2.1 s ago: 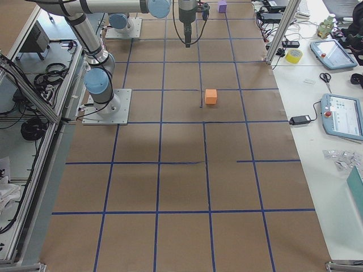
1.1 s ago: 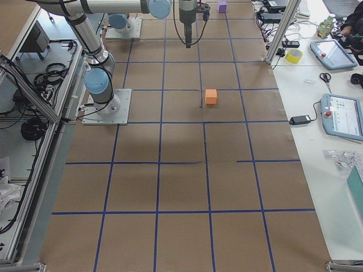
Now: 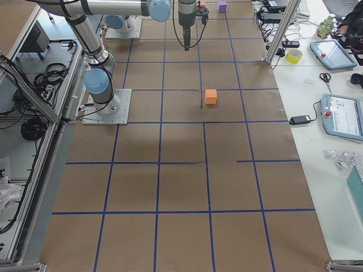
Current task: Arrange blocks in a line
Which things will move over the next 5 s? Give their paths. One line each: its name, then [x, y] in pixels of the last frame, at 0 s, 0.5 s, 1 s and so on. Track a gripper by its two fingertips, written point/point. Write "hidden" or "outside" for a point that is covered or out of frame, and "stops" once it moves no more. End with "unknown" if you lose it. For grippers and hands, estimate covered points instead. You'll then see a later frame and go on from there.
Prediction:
orange block: [211, 96] [211, 96] [211, 96] [211, 96] [211, 96] [211, 96] [211, 96] [210, 96] [213, 90] [215, 83] [217, 74]
robot's right gripper: [186, 40]/[187, 51] [188, 40]/[188, 51] [189, 45]/[189, 56] [199, 57]/[199, 68] [210, 69]/[212, 80] [214, 80]/[217, 91] [212, 86]/[215, 97] [211, 90]/[213, 101] [210, 93]/[212, 102] [215, 88]/[216, 95] [217, 72]/[217, 79]

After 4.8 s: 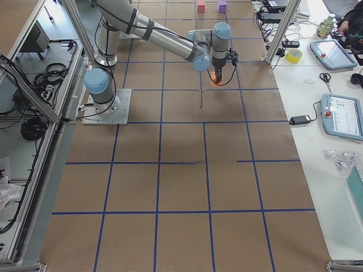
orange block: [217, 79] [217, 64] [217, 58] [216, 55] [216, 54] [216, 54] [216, 54] [216, 54] [216, 54] [216, 54] hidden
robot's left gripper: outside outside outside outside outside outside outside [212, 1]/[213, 8] [219, 21]/[220, 28] [223, 37]/[224, 45] [220, 45]/[221, 53]
robot's right gripper: [217, 77]/[218, 84] [217, 63]/[217, 69] [218, 55]/[218, 61] [217, 53]/[217, 59] [216, 52]/[216, 58] [217, 46]/[217, 56] [218, 36]/[218, 45] [219, 37]/[221, 47] [218, 49]/[221, 59] [219, 52]/[222, 63] [219, 52]/[222, 63]

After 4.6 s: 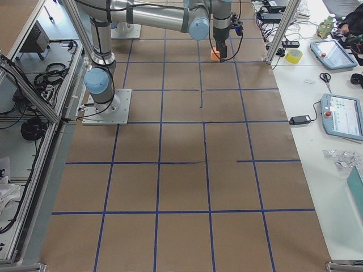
orange block: [216, 54] hidden hidden hidden hidden hidden hidden hidden [216, 2] stops
robot's left gripper: [222, 38]/[224, 46] [219, 46]/[221, 54] [218, 52]/[219, 57] [223, 39]/[224, 44] [224, 15]/[226, 19] [222, 1]/[223, 4] outside/[220, 2] [219, 1]/[219, 4] [219, 0]/[219, 3] outside/[219, 3] [215, 3]/[215, 6]
robot's right gripper: [219, 52]/[222, 63] [219, 52]/[222, 63] [219, 52]/[222, 63] [218, 50]/[222, 61] [216, 51]/[219, 62] [216, 50]/[219, 61] [208, 43]/[210, 54] [197, 40]/[199, 51] [196, 39]/[199, 50] stops

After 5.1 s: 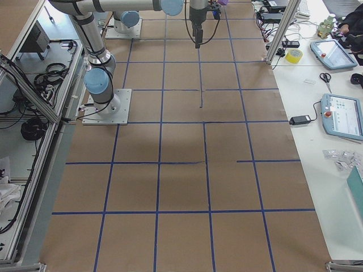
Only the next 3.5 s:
robot's left gripper: [214, 3]/[215, 6] [215, 4]/[215, 7] [214, 7]/[215, 9] [214, 6]/[215, 9] [215, 7]/[215, 9] [217, 3]/[217, 7] outside/[216, 4] outside

